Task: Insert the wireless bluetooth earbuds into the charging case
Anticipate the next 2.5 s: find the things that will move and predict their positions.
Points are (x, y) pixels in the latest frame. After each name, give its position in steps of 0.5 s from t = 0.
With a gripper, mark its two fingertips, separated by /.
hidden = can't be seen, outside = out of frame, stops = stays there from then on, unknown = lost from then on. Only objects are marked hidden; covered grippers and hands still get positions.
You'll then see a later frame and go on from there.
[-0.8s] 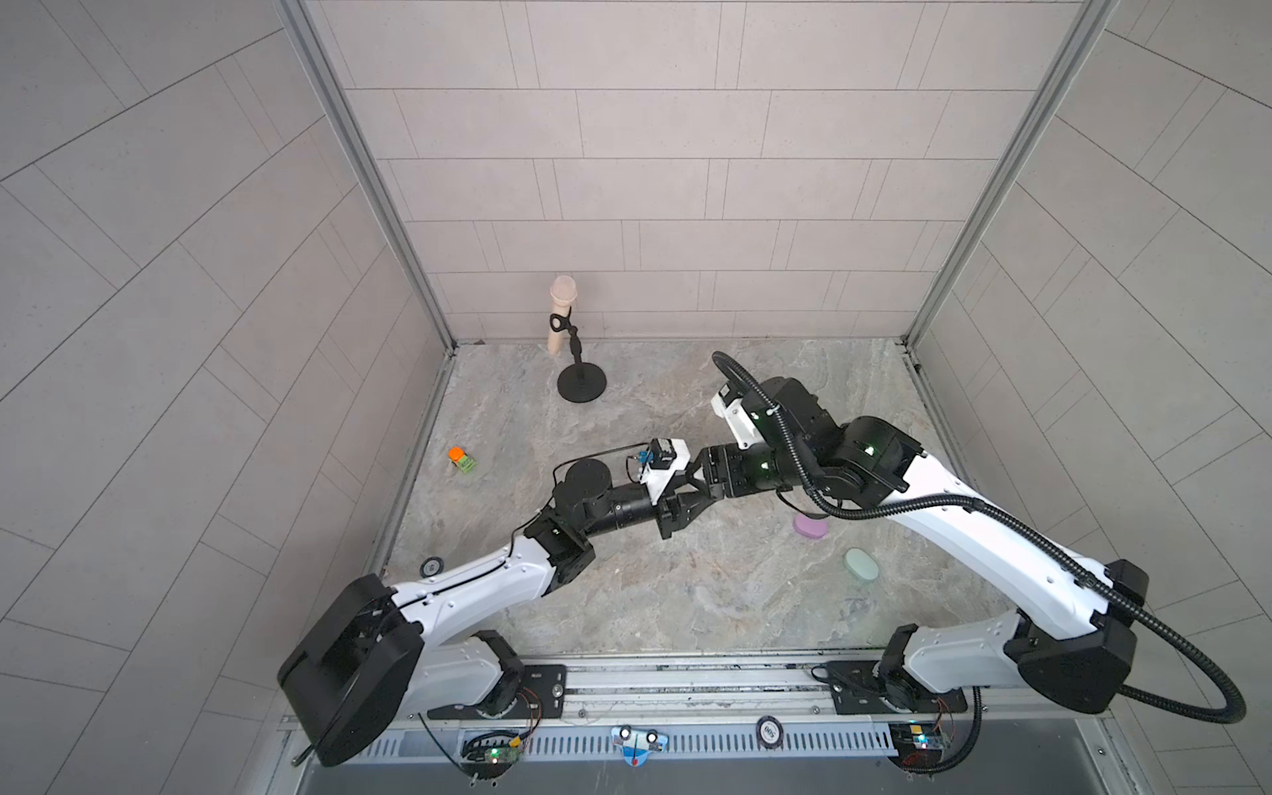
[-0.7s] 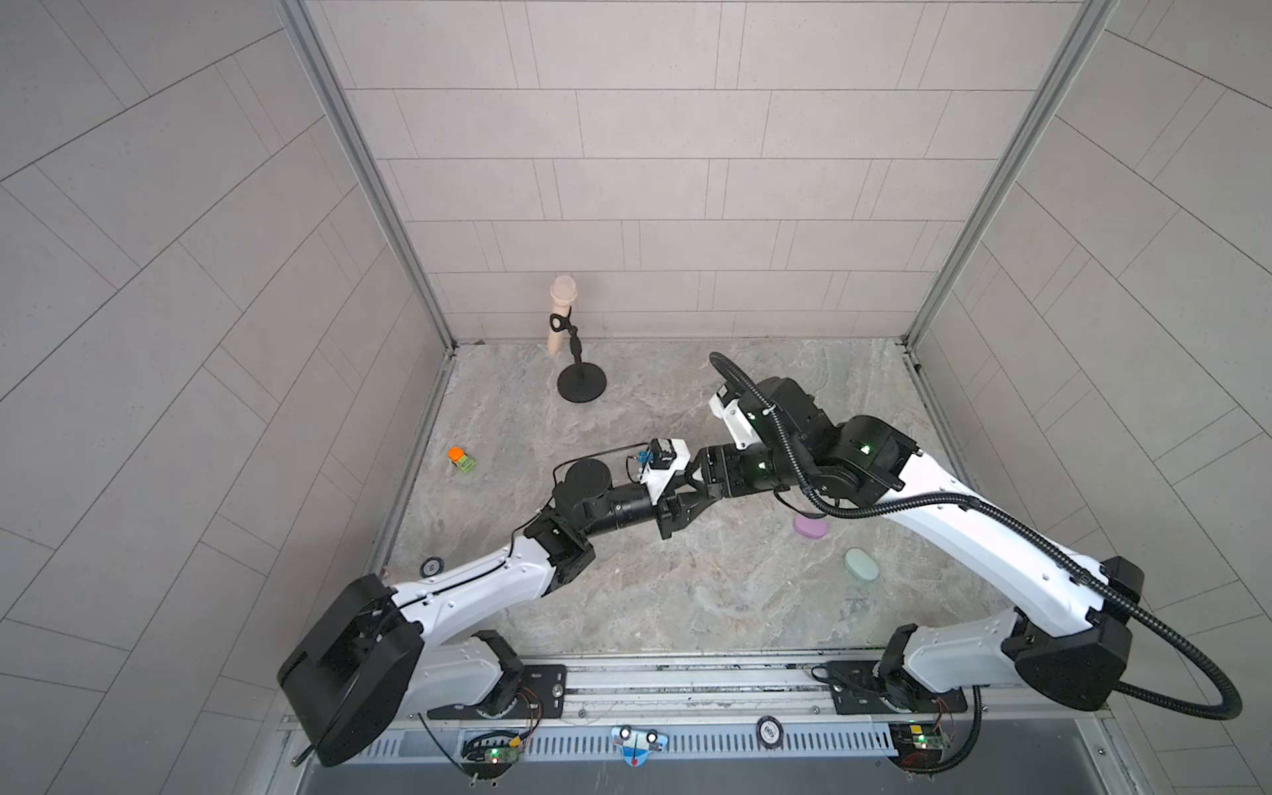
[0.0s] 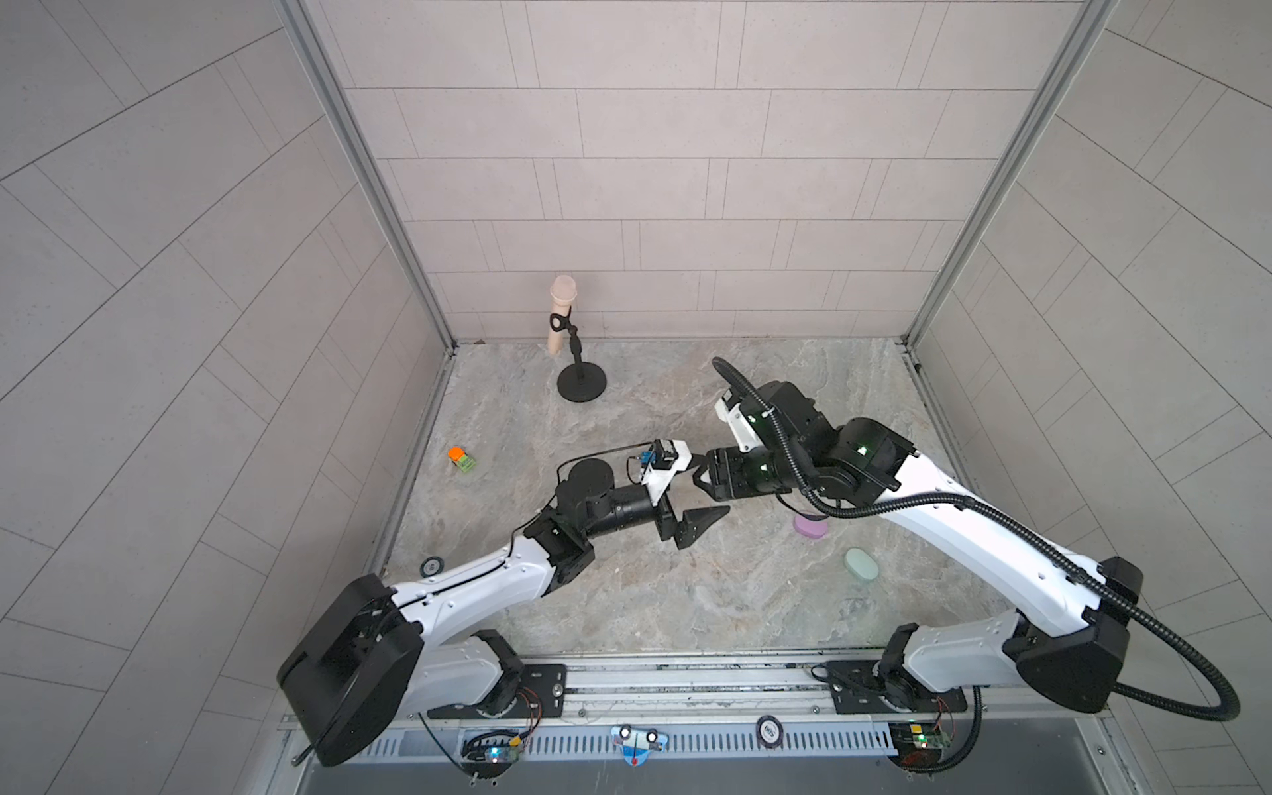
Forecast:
left gripper: (702, 463)/(729, 509) (655, 475)/(693, 509) (632, 475)/(676, 502) (595, 473)/(644, 487) (550, 467)/(603, 473) (506, 459)/(563, 460)
right gripper: (698, 489)/(692, 471) (744, 517)/(740, 499) (763, 548)/(759, 529) (759, 547)/(753, 517) (781, 510)/(807, 492) (811, 468)/(876, 466)

